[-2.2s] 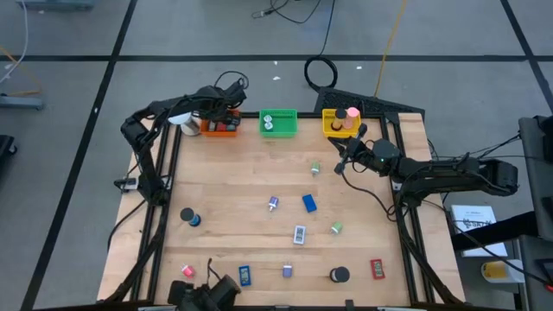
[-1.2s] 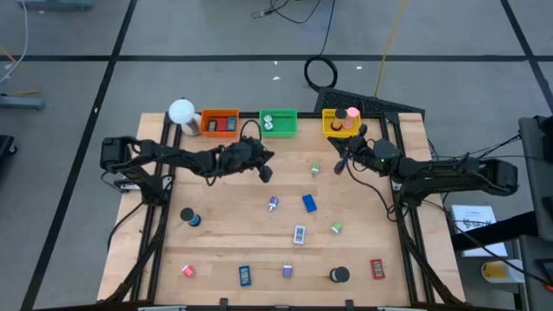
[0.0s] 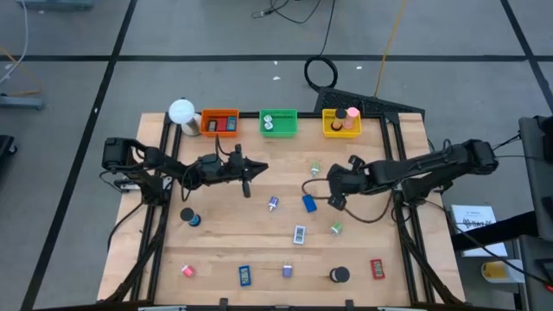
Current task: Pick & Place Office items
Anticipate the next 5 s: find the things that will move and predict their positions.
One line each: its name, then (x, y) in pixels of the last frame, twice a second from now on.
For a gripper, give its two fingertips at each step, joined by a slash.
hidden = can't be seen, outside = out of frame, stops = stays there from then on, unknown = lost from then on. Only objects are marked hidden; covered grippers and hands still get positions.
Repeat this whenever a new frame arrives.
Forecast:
small green and white bottle: (315, 168) hidden hidden hidden hidden hidden hidden (286, 165) stops
robot's left gripper: (268, 165)/(269, 167) (268, 165)/(269, 167) (268, 165)/(269, 167) (268, 165)/(269, 167) (268, 165)/(269, 167) (268, 166)/(269, 168) (268, 166)/(269, 168) (268, 166)/(269, 168) (271, 165)/(272, 166) (277, 165)/(278, 167) (279, 154)/(282, 166)
robot's right gripper: (334, 182)/(335, 180) (326, 173)/(323, 162) (319, 173)/(312, 166) (316, 173)/(312, 168) (292, 171)/(292, 165) (277, 166)/(278, 160) (277, 169)/(279, 160) (280, 157)/(283, 145) (305, 149)/(305, 148) (319, 147)/(319, 146) (324, 144)/(324, 144)

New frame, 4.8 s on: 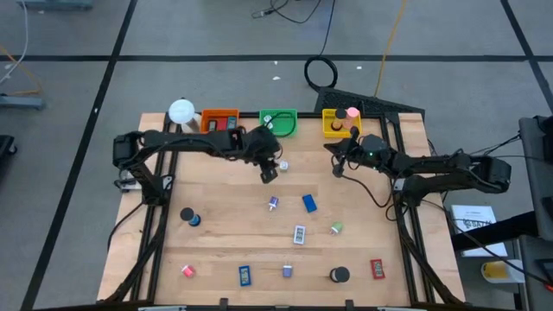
small green and white bottle: (283, 165) (283, 165) hidden hidden hidden hidden hidden hidden (278, 116) stops
robot's left gripper: (276, 156)/(279, 164) (284, 153)/(286, 168) (286, 156)/(286, 168) (285, 161)/(285, 173) (284, 163)/(284, 171) (284, 127)/(288, 132) (282, 115)/(285, 120) (278, 111)/(279, 117) (278, 116)/(279, 122) stops

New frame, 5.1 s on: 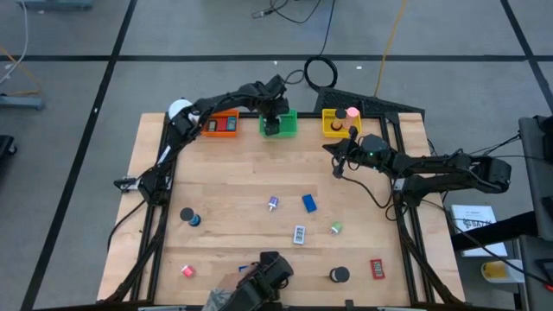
robot's left gripper: (277, 115)/(278, 124) (275, 114)/(276, 123) (276, 109)/(277, 118) (272, 114)/(273, 124) (273, 113)/(276, 121) (281, 115)/(281, 115) (281, 117)/(281, 117) (276, 115)/(276, 115) (277, 111)/(277, 111) (292, 120)/(293, 120) (302, 127)/(302, 128)
robot's right gripper: (323, 145)/(323, 145) (323, 145)/(323, 145) (323, 145)/(323, 145) (322, 146)/(322, 146) (322, 147)/(322, 147) (322, 147)/(322, 147) (321, 146)/(321, 146) (321, 146)/(321, 146) (321, 146)/(321, 146) (322, 154)/(322, 154) (326, 163)/(326, 163)

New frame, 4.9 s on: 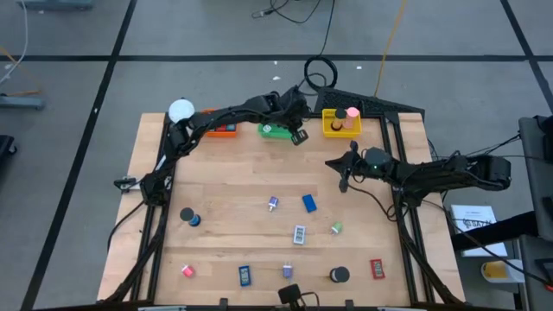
robot's left gripper: (302, 123)/(302, 123) (295, 141)/(296, 142) (268, 162)/(268, 163) (266, 173)/(267, 174) (268, 163)/(268, 164) (265, 152)/(266, 154) (265, 153)/(266, 155) (265, 153)/(266, 154) (265, 155)/(266, 157) (259, 155)/(259, 157) (242, 140)/(243, 142)
robot's right gripper: (325, 162)/(325, 162) (329, 166)/(329, 166) (328, 167)/(328, 167) (321, 165)/(321, 165) (324, 178)/(324, 178) (313, 188)/(315, 187) (305, 203)/(314, 200) (303, 202)/(312, 198) (304, 204)/(311, 201) (292, 184)/(298, 180) (266, 173)/(272, 172)

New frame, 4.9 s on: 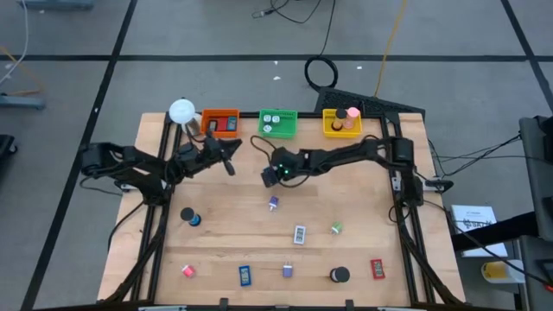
robot's left gripper: (242, 140)/(243, 142) (242, 140)/(243, 142) (244, 145)/(245, 146) (259, 156)/(260, 156) (261, 170)/(266, 172) (257, 167)/(271, 169) (256, 167)/(270, 168) (250, 172)/(264, 173) (246, 165)/(259, 168) (249, 165)/(263, 170) (249, 168)/(259, 172)
robot's right gripper: (268, 175)/(273, 173) (261, 171)/(269, 168) (276, 168)/(280, 162) (308, 159)/(309, 158) (323, 161)/(323, 160) stops

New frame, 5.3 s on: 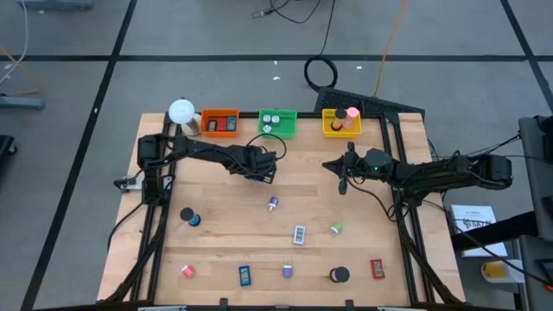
blue eraser: (254, 173) hidden hidden (230, 124) (231, 124) (231, 124) (232, 123) hidden hidden hidden (232, 123)
robot's left gripper: (249, 169)/(259, 173) (243, 155)/(251, 157) (227, 126)/(235, 126) (225, 119)/(232, 119) (226, 120)/(233, 120) (228, 121)/(235, 121) (226, 120)/(237, 121) (235, 115)/(241, 116) (284, 134)/(284, 134) (282, 157)/(283, 157) (279, 174)/(279, 175)

